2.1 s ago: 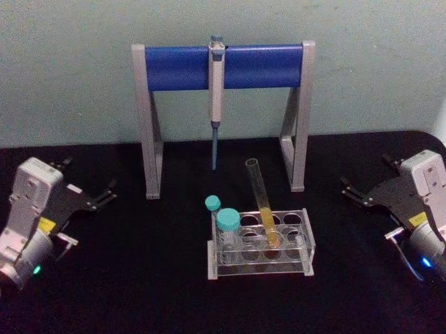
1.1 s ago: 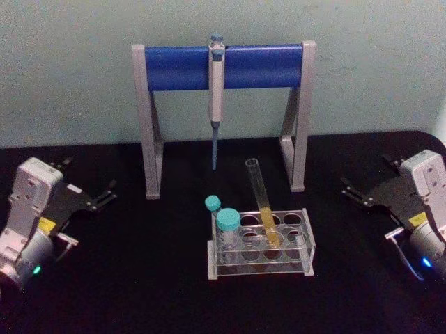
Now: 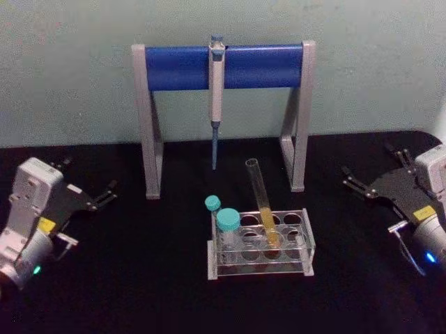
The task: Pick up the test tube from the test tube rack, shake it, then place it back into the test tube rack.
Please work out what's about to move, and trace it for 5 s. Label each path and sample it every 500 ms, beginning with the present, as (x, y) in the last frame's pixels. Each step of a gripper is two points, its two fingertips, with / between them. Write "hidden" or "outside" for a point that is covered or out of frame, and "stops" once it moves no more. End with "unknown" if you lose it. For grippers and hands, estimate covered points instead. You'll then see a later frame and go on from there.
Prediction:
robot's right gripper: (347, 168)/(388, 146) (322, 158)/(362, 130) (281, 172)/(315, 139) (252, 188)/(282, 153) (243, 193)/(272, 160) (242, 195)/(271, 164) (243, 195)/(271, 164) (243, 195)/(271, 165) (248, 188)/(264, 170) (254, 183)/(261, 176) (254, 183)/(261, 176)

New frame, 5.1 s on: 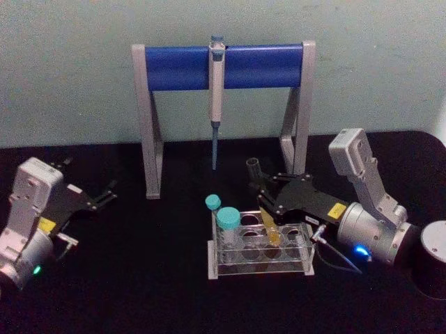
glass test tube with yellow liquid: (264, 202) (270, 188) (282, 165) (283, 155) (272, 166) (286, 179) (305, 165) (297, 153) (277, 155) (284, 180) (279, 169)
robot's right gripper: (255, 183)/(261, 176) (263, 168)/(270, 162) (282, 137)/(290, 131) (285, 133)/(293, 127) (263, 145)/(271, 138) (281, 161)/(287, 153) (305, 143)/(313, 135) (297, 124)/(306, 118) (275, 131)/(283, 125) (282, 156)/(288, 148) (302, 149)/(309, 141)

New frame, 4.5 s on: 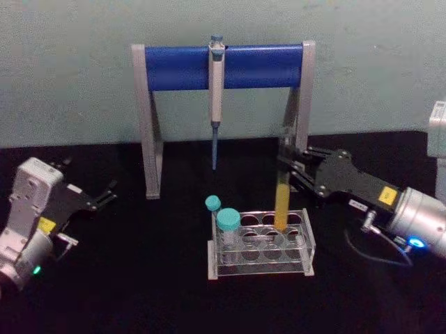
glass test tube with yellow liquid: (284, 180) (279, 169) (275, 158) (270, 164) (282, 176) (301, 158) (282, 150) (275, 173) (277, 177) (280, 175) (272, 182)
robot's right gripper: (282, 156)/(288, 148) (302, 149)/(309, 141) (288, 128)/(296, 121) (261, 142)/(267, 134) (281, 161)/(286, 153) (299, 138)/(306, 130) (281, 128)/(289, 121) (268, 152)/(274, 144) (282, 156)/(289, 148) (277, 156)/(283, 148) (269, 163)/(275, 155)

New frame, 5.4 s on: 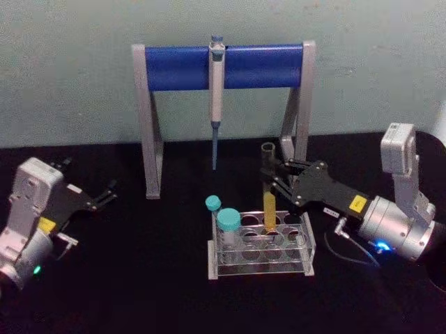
glass test tube with yellow liquid: (269, 187) (267, 192) (267, 198) (266, 201) (268, 202) (269, 202) (268, 203) (264, 203) stops
robot's right gripper: (265, 168)/(271, 161) (263, 173)/(268, 166) (261, 178)/(267, 171) (261, 182)/(267, 175) (263, 182)/(269, 176) (263, 183)/(269, 176) (263, 183)/(269, 176) (258, 187)/(271, 173) (253, 194)/(276, 166) (260, 170)/(288, 140) (312, 155)/(352, 138)

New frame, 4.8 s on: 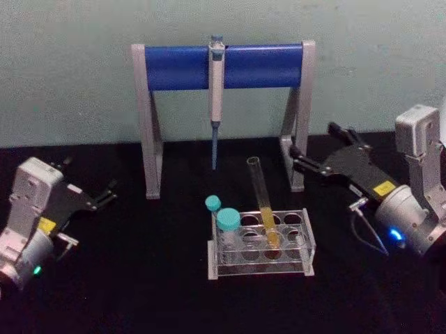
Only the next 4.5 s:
robot's right gripper: (297, 147)/(336, 126) (317, 180)/(356, 166) (316, 185)/(354, 172) stops

